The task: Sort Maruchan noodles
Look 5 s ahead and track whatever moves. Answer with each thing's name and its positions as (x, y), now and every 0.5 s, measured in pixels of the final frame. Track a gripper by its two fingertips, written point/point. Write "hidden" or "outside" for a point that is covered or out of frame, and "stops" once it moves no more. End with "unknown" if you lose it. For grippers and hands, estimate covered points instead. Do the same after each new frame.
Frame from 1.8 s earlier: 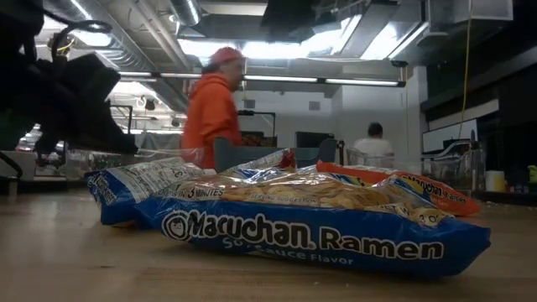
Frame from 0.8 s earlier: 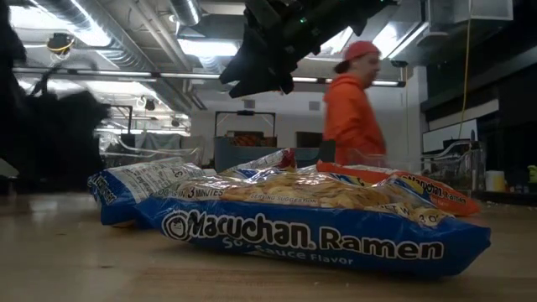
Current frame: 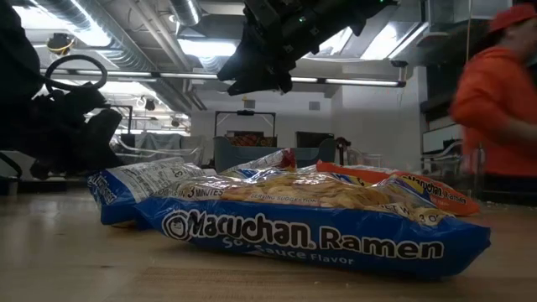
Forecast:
robot's left gripper: (132, 177)/(132, 177) (125, 198)/(125, 198) (146, 142)/(146, 142) (139, 175)/(139, 175) (130, 197)/(130, 197) (130, 200)/(130, 200) stops
robot's right gripper: (219, 80)/(229, 94) (205, 103)/(217, 114) (205, 96)/(216, 108) (205, 97)/(217, 108) (205, 101)/(216, 113) (203, 132)/(219, 145) (194, 145)/(213, 157) (177, 164)/(198, 174) (173, 169)/(193, 187) (171, 169)/(189, 188) (179, 158)/(193, 172)

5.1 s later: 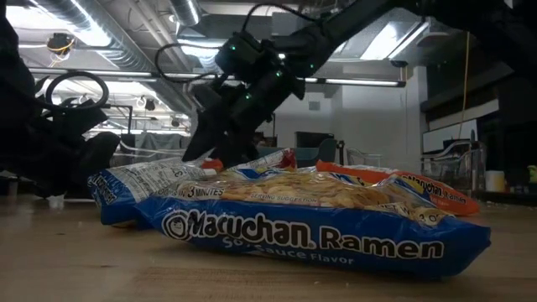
orange ramen packet: (193, 174) hidden hidden hidden (195, 181) (194, 181) (192, 179) (191, 176) (190, 171) (187, 165) (180, 158)
blue soy sauce ramen packet: (312, 226) (312, 226) (312, 226) (312, 226) (312, 226) (315, 227) (320, 228) (324, 228) (325, 228) stops
robot's left gripper: (130, 202)/(130, 202) (130, 203)/(130, 203) (147, 140)/(147, 140) (148, 172)/(148, 172) (139, 184)/(139, 184) (136, 187)/(136, 187) (133, 194)/(133, 194) (136, 194)/(136, 194) (138, 193)/(138, 193) (143, 192)/(143, 192) (155, 140)/(155, 140)
robot's right gripper: (184, 161)/(198, 172) (194, 165)/(213, 174) (194, 166)/(214, 174) (194, 165)/(214, 173) (186, 158)/(205, 172) (180, 151)/(197, 166) (182, 173)/(198, 185) (180, 165)/(192, 188) (175, 166)/(186, 188) (168, 150)/(173, 163) (168, 148)/(172, 157)

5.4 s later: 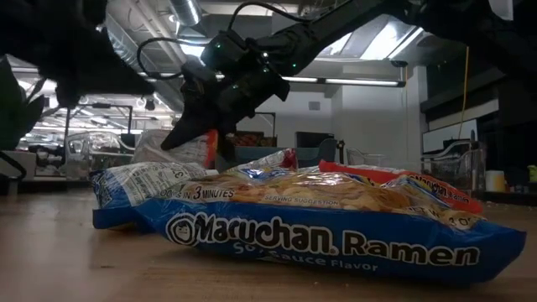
orange ramen packet: (175, 153) (171, 134) (168, 115) (165, 121) (158, 143) (155, 153) (158, 156) stops
robot's left gripper: (155, 88)/(155, 88) outside outside outside outside outside (149, 4)/(149, 4) (169, 51)/(169, 51) (193, 61)/(193, 61) (243, 16)/(243, 16) (340, 71)/(340, 71)
robot's right gripper: (165, 146)/(169, 154) (155, 73)/(159, 81) (168, 80)/(172, 86) (167, 104)/(172, 110) (165, 111)/(173, 120) (165, 91)/(175, 100) (220, 83)/(226, 86) (322, 52)/(325, 56) (399, 115)/(403, 121) (424, 161)/(432, 173) (458, 139)/(443, 146)

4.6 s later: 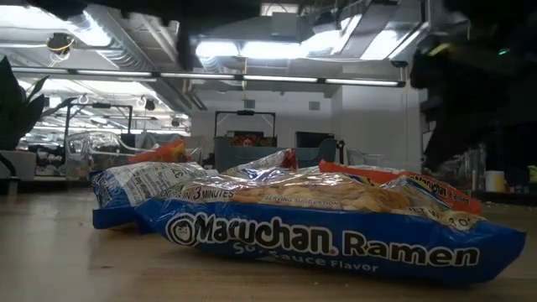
orange ramen packet: (400, 188) (400, 188) (399, 191) (386, 192) (377, 189) (369, 187) (369, 187) (369, 187) (367, 186) (364, 184) (347, 171)
blue ramen packet with white label: (156, 195) (156, 195) (156, 195) (148, 195) (140, 195) (133, 195) (129, 195) (126, 195) (124, 195) (122, 195) (116, 195)
dark red ramen packet: (258, 169) (258, 169) (252, 172) (238, 173) (233, 172) (227, 171) (220, 170) (218, 170) (217, 170) (215, 170) (208, 171)
robot's left gripper: (263, 8)/(263, 8) (346, 95)/(346, 95) (332, 170)/(332, 170) (312, 188)/(312, 188) (316, 152)/(316, 152) (331, 162)/(331, 162) (311, 193)/(311, 193) (312, 198)/(312, 198) (312, 198)/(312, 198) (312, 198)/(312, 198) (317, 141)/(317, 141)
robot's right gripper: (428, 157)/(429, 167) (466, 137)/(448, 143) (455, 132)/(445, 139) (437, 135)/(454, 155) (437, 145)/(460, 169) (434, 143)/(457, 167) (426, 130)/(450, 161) (407, 155)/(388, 151) (377, 201)/(355, 169) (363, 215)/(360, 181) (358, 201)/(358, 193)

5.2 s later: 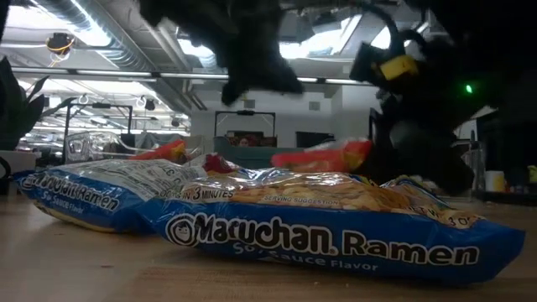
orange ramen packet: (337, 163) (295, 98) (201, 38) (133, 72) (134, 109) (115, 134) (103, 148) stops
robot's left gripper: (300, 88)/(300, 88) outside outside outside outside outside outside outside outside outside (304, 32)/(304, 32)
robot's right gripper: (347, 186)/(348, 179) (293, 108)/(296, 103) (194, 33)/(200, 37) (128, 60)/(135, 65) (127, 97)/(134, 101) (127, 108)/(137, 112) (121, 101)/(141, 110) (149, 112)/(161, 114) (267, 90)/(270, 95) (363, 56)/(365, 61) (383, 117)/(391, 127)

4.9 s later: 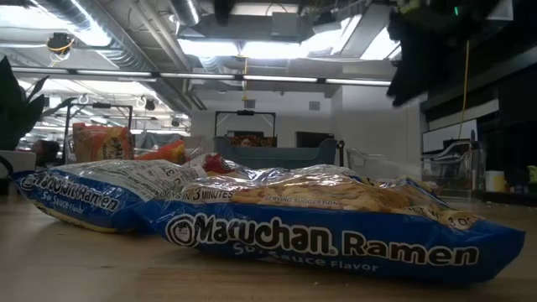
orange ramen packet: (317, 180) (317, 180) (317, 180) (319, 170) (319, 171) (317, 173) (312, 165) (298, 130) (284, 95) (206, 55) (155, 92)
robot's left gripper: outside (320, 141)/(320, 141) (310, 170)/(310, 170) (294, 199)/(294, 199) (292, 200)/(292, 200) (291, 201)/(291, 201) (291, 195)/(291, 195) (278, 125)/(278, 125) outside outside outside
robot's right gripper: (387, 99)/(393, 108) (373, 137)/(383, 147) (372, 141)/(382, 148) (358, 147)/(369, 155) (332, 154)/(354, 170) (316, 167)/(338, 186) (309, 172)/(322, 186) (311, 158)/(311, 159) (291, 79)/(291, 80) (201, 37)/(202, 37) (160, 79)/(161, 79)

